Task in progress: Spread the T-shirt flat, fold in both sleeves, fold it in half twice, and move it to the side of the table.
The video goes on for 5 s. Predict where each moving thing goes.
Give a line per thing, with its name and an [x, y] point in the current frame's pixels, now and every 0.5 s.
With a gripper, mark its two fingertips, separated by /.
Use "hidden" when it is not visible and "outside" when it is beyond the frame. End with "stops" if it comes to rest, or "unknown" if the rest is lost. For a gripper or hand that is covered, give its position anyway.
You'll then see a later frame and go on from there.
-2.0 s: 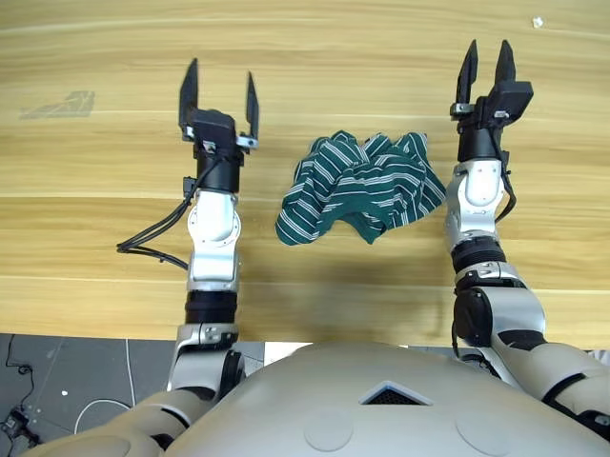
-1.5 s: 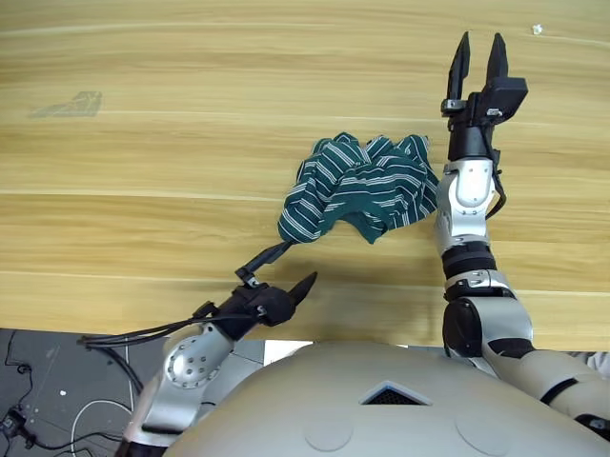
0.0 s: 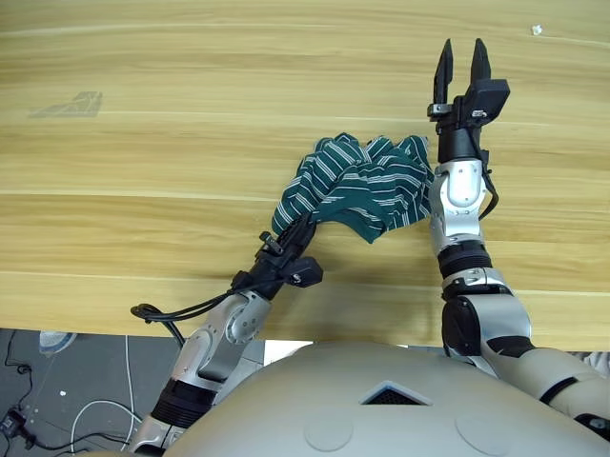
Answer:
green striped T-shirt: [359, 187] [359, 187] [364, 186] [368, 185] [372, 184] [371, 185] [366, 185] [343, 183] [350, 98] [358, 132] [356, 145]
left gripper: [310, 213]/[315, 221] [312, 215]/[316, 223] [321, 199]/[327, 206] [330, 182]/[337, 189] [341, 171]/[348, 179] [356, 184]/[363, 191] [338, 175]/[345, 184] [257, 153]/[262, 164] [260, 51]/[262, 61] [286, 94]/[287, 104] outside
right gripper: [449, 38]/[478, 38] [452, 33]/[482, 31] [417, 113]/[444, 99] [382, 192]/[406, 167] [352, 253]/[375, 221] [346, 240]/[370, 217] [362, 226]/[369, 219] [407, 208]/[408, 202] outside [457, 89]/[457, 79] outside

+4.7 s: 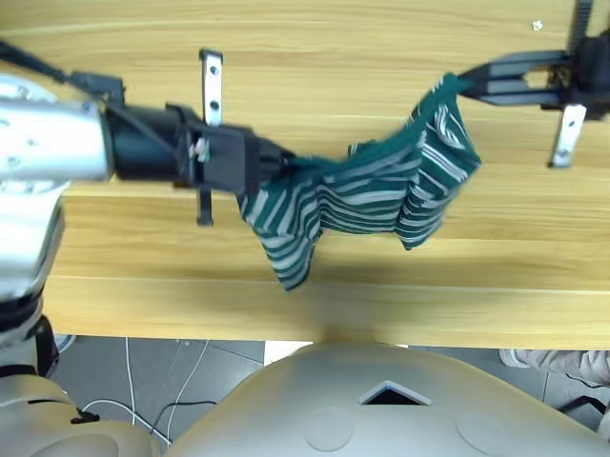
green striped T-shirt: [360, 183] [354, 119] [347, 55] [341, 59] [334, 147] [329, 188] [331, 193] [331, 193] [331, 193] [333, 194] [338, 198]
left gripper: [297, 156]/[297, 166] outside outside outside [282, 223]/[283, 230] [261, 231]/[262, 247] [230, 173]/[234, 202] [235, 179]/[235, 206] [235, 191]/[236, 214] [234, 195]/[236, 216] [235, 203]/[236, 224]
right gripper: [457, 89]/[457, 79] outside outside outside [417, 186]/[415, 178] [414, 259]/[414, 246] [437, 218]/[437, 195] [451, 213]/[449, 191] [454, 214]/[452, 193] [458, 221]/[457, 209] [467, 233]/[466, 228]

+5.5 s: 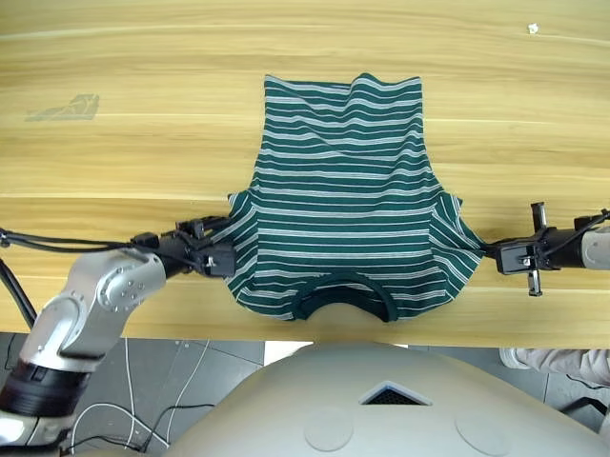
green striped T-shirt: [346, 208] [339, 216] [335, 220] [335, 220] [335, 220] [335, 220] [335, 220] [335, 220] [337, 218] [343, 216] [343, 216]
left gripper: [236, 219]/[236, 242] [227, 224]/[229, 247] [200, 214]/[214, 230] [158, 202]/[190, 205] [165, 264]/[184, 253] [178, 258]/[199, 248] [192, 252]/[214, 243] [197, 250]/[202, 248] [220, 228]/[227, 227] [295, 257]/[300, 261] [320, 260]/[337, 271]
right gripper: [481, 252]/[480, 247] [480, 255]/[479, 243] [483, 207]/[488, 190] [505, 89]/[523, 70] [560, 16]/[589, 1] [553, 24]/[582, 7] [546, 32]/[574, 12] [538, 36]/[564, 15] [527, 42]/[553, 22] [528, 36]/[554, 16] [519, 49]/[544, 30]

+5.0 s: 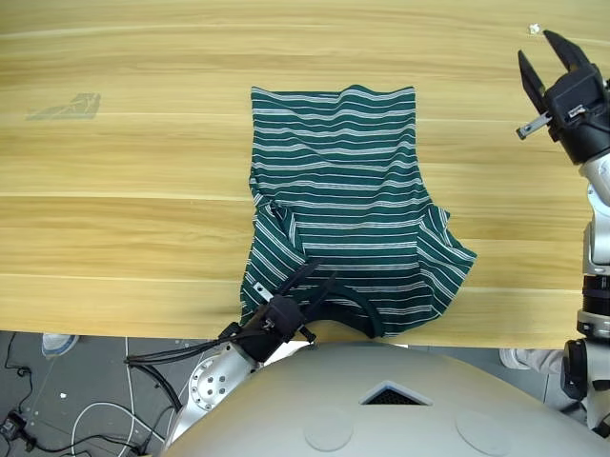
left gripper: [320, 260]/[337, 271] [165, 176]/[189, 178] [171, 198]/[191, 198] [185, 203]/[205, 203] [197, 203]/[216, 204] [208, 203]/[227, 204] [214, 203]/[233, 205] [208, 197]/[228, 199] [202, 190]/[223, 194] [203, 260]/[211, 276] [232, 276]/[233, 294]
right gripper: [519, 49]/[544, 30] [480, 221]/[487, 209] [469, 261]/[473, 251] [462, 261]/[465, 255] [435, 263]/[438, 257] [406, 272]/[409, 266] [396, 275]/[398, 267] [396, 267]/[398, 249] [396, 258]/[398, 231] [445, 231]/[447, 212] [447, 267]/[447, 252]

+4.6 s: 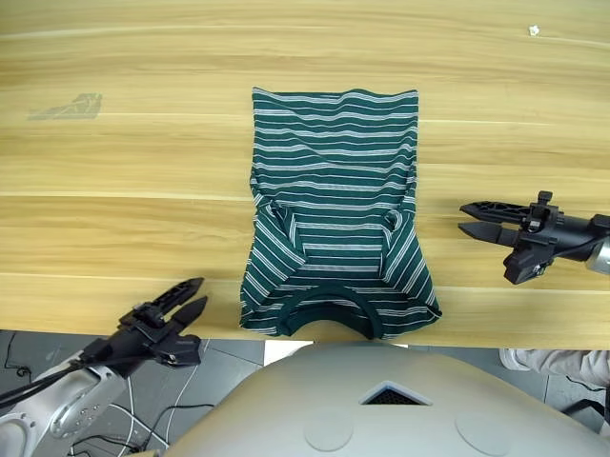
left gripper: [203, 278]/[208, 296] [239, 276]/[239, 293] [256, 282]/[254, 300] [258, 285]/[254, 302] [256, 290]/[253, 302] [254, 292]/[252, 301] [252, 290]/[251, 299] [251, 288]/[250, 298] [249, 286]/[248, 296] [248, 285]/[247, 294] [207, 283]/[208, 293]
right gripper: [457, 225]/[459, 208] [444, 278]/[444, 263] [427, 289]/[426, 272] [425, 292]/[424, 275] [432, 298]/[430, 280] [437, 294]/[435, 276] [438, 278]/[439, 259] [434, 281]/[434, 265] [427, 289]/[428, 277] [421, 296]/[421, 288] [463, 273]/[461, 265]

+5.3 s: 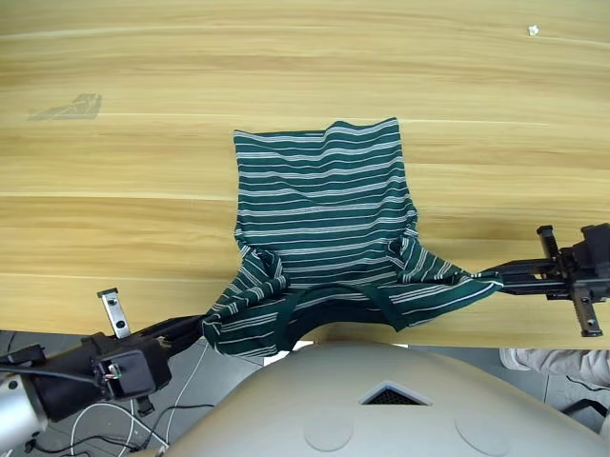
green striped T-shirt: [332, 238] [326, 203] [323, 174] [323, 169] [329, 160] [335, 151] [383, 166] [361, 241] [355, 192] [353, 230] [354, 223]
left gripper: [207, 316]/[208, 327] [210, 218]/[210, 226] [200, 100]/[206, 107] [117, 12]/[148, 18] [137, 16]/[180, 34] [158, 19]/[213, 50] [173, 46]/[225, 74] [223, 92]/[268, 116] [224, 97]/[268, 120] [223, 99]/[267, 124] [198, 98]/[246, 134]
right gripper: [479, 285]/[478, 276] [457, 202]/[456, 193] [430, 113]/[432, 102] [426, 64]/[436, 48] [400, 92]/[405, 69] [374, 119]/[375, 90] [439, 177]/[439, 144] [382, 292]/[373, 265] [379, 224]/[374, 196] [369, 272]/[361, 242] [360, 228]/[366, 188]

